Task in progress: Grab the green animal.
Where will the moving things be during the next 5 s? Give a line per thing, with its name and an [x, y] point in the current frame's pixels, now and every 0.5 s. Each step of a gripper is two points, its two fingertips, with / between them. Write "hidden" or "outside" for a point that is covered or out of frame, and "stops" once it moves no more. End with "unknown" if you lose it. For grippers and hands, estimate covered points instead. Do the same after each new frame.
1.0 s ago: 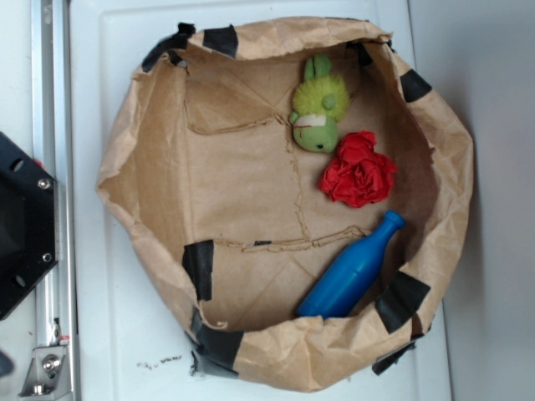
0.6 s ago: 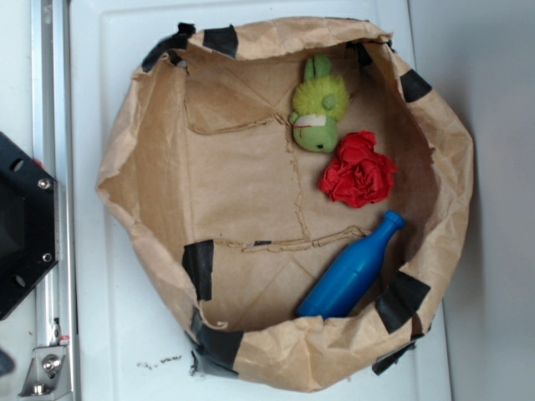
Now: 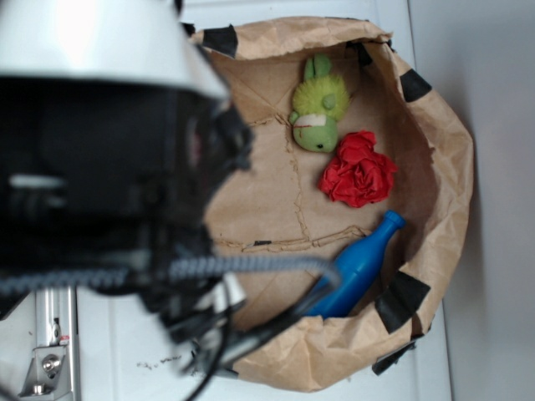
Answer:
robot gripper: [174, 231]/[216, 289] [234, 180]/[280, 227] [284, 182]/[333, 224] [301, 138]/[357, 169] [304, 124]/[363, 151] [300, 128]/[359, 152] [296, 140]/[357, 159] [296, 154]/[357, 170] [278, 142]/[338, 160] [288, 133]/[346, 147] [298, 124]/[354, 134]

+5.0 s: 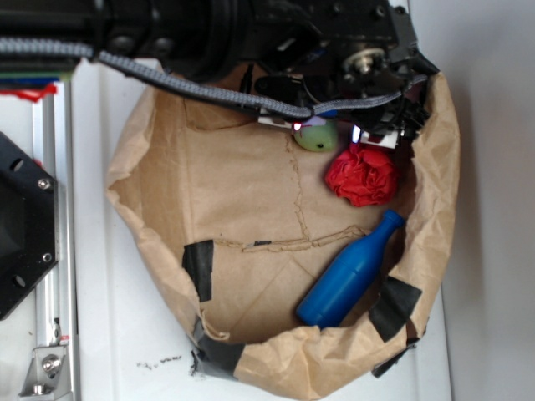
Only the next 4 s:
green plush animal: [318, 104] [317, 104] [316, 104] [320, 107] [318, 109] [316, 113] [313, 147] [296, 211] [276, 173]
red crumpled paper: [361, 174] [358, 172] [354, 170] [359, 170] [349, 175] [331, 181] [330, 203] stops
robot gripper: [298, 124]/[354, 134] [287, 119]/[343, 129] [277, 114]/[332, 124] [288, 119]/[342, 127] [290, 126]/[338, 132] [294, 127]/[332, 134] [295, 151]/[321, 174] [285, 199]/[289, 250] [262, 158]/[261, 208]

